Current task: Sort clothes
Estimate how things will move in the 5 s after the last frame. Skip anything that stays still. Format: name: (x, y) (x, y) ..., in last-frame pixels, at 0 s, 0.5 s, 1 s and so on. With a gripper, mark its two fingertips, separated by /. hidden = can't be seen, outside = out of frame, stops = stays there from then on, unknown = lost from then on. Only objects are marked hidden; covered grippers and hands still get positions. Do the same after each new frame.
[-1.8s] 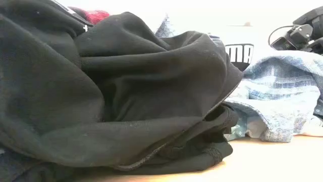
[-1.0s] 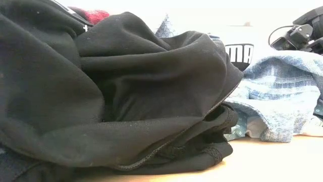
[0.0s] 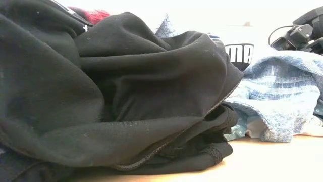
robot's left gripper: (88, 29)/(83, 22) (88, 29)/(83, 22) (88, 29)/(83, 22) (88, 29)/(83, 22) (87, 24)/(82, 17) (80, 5)/outside (81, 6)/outside (88, 27)/(84, 19) (90, 15)/(84, 5) outside (78, 33)/(67, 23)

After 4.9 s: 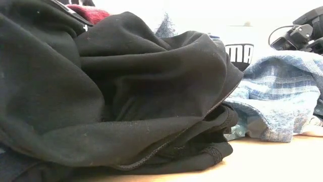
red knit garment: (90, 17) (118, 10) (146, 4) hidden hidden hidden hidden hidden hidden hidden hidden
robot's left gripper: (79, 28)/(69, 18) (73, 21)/(72, 21) outside outside (136, 6)/(138, 3) (137, 3)/outside outside outside outside outside (86, 14)/(83, 5)
robot's right gripper: (261, 83)/(253, 86) (261, 83)/(253, 86) (261, 81)/(253, 85) (260, 81)/(253, 84) (260, 81)/(253, 84) (260, 81)/(253, 85) (259, 78)/(252, 84) (246, 42)/(242, 48) (245, 1)/(242, 9) outside/(228, 10) outside/(205, 9)

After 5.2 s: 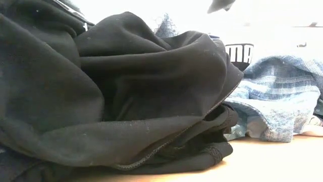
underwear with lettered waistband: (235, 59) (235, 59) (236, 59) (234, 55) (221, 26) (228, 47) (219, 44) (205, 29) (195, 20) (182, 16) (180, 18)
blue plaid garment: (277, 95) (277, 95) (277, 96) (277, 96) (272, 86) (276, 100) stops
robot's left gripper: (84, 17)/(81, 8) (87, 19)/(84, 12) (87, 20)/(85, 12) (87, 20)/(85, 12) (88, 20)/(86, 13) (88, 20)/(86, 13) (88, 20)/(86, 13) (88, 21)/(86, 13) (90, 22)/(89, 16) (91, 24)/(91, 18) (95, 32)/(94, 27)
robot's right gripper: (215, 3)/(209, 16) (238, 32)/(233, 43) (232, 42)/(229, 54) (232, 58)/(232, 59) (226, 13)/(226, 13) (219, 41)/(218, 42) (210, 28)/(210, 28) outside outside outside outside

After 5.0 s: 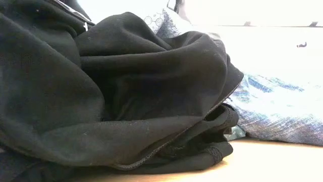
white patterned garment: (155, 28) (155, 28) (155, 28) (155, 28) (155, 28) (155, 28) (155, 28) (155, 28) (148, 26) (130, 23) (117, 20)
robot's left gripper: (95, 32)/(94, 27) (95, 33)/(95, 28) (93, 32)/(93, 26) (84, 51)/(80, 45) (73, 42)/(72, 42) (87, 10)/(86, 9) (96, 21)/(91, 10) (86, 35)/(82, 26) (77, 47)/(76, 47) outside outside
robot's right gripper: outside (184, 39)/(186, 41) (195, 26)/(198, 32) (221, 5)/(222, 13) outside (254, 19)/(255, 27) (246, 26)/(246, 35) (249, 22)/(248, 31) (249, 20)/(249, 30) (247, 27)/(247, 35) (225, 28)/(225, 36)

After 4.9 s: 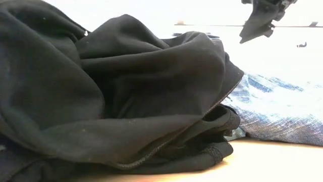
white patterned garment: (115, 20) (126, 20) (123, 20) (133, 20) (148, 23) (160, 26) (159, 34) (157, 37) stops
robot's left gripper: outside outside outside outside outside outside outside outside (105, 12)/(107, 6) (95, 49)/(98, 44) (108, 55)/(112, 48)
robot's right gripper: (237, 36)/(237, 43) (169, 7)/(171, 16) (137, 19)/(138, 22) outside outside outside (188, 9)/(190, 12) outside (233, 26)/(232, 29) (219, 46)/(219, 50) (198, 60)/(200, 63)

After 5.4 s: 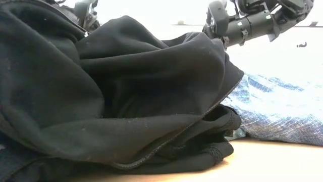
white patterned garment: (157, 37) (153, 22) (158, 15) (156, 28) (155, 38) (155, 39) (155, 39) (155, 39) (152, 37) (149, 38) (149, 38)
robot's left gripper: (116, 50)/(118, 44) outside outside (116, 2)/(116, 2) (125, 16)/(126, 14) (115, 17)/(117, 13) (98, 5)/outside (91, 24)/(91, 18) (91, 22)/(90, 16) (89, 25)/(88, 18) (86, 44)/(86, 39)
robot's right gripper: (182, 49)/(182, 50) outside outside (191, 11)/(191, 11) (184, 28)/(185, 32) (206, 11)/(207, 17) (220, 28)/(220, 35) (201, 47)/(202, 50) (176, 5)/(176, 5) outside (223, 27)/(223, 27)

